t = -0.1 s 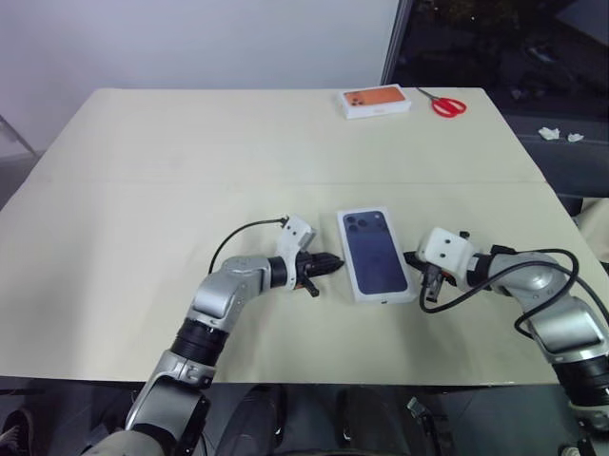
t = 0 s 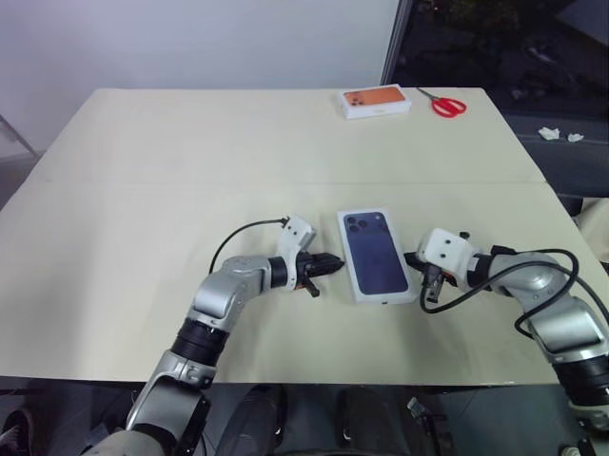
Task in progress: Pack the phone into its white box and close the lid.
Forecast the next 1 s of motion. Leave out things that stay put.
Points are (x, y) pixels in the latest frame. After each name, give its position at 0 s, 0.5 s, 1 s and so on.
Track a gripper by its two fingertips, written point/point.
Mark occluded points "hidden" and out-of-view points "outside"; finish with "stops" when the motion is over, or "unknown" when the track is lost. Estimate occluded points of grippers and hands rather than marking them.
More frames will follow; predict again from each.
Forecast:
left gripper: (344, 262)/(342, 259) (343, 237)/(340, 235) (350, 256)/(347, 253)
right gripper: (404, 257)/(403, 254) (407, 220)/(408, 219) (389, 266)/(391, 263)

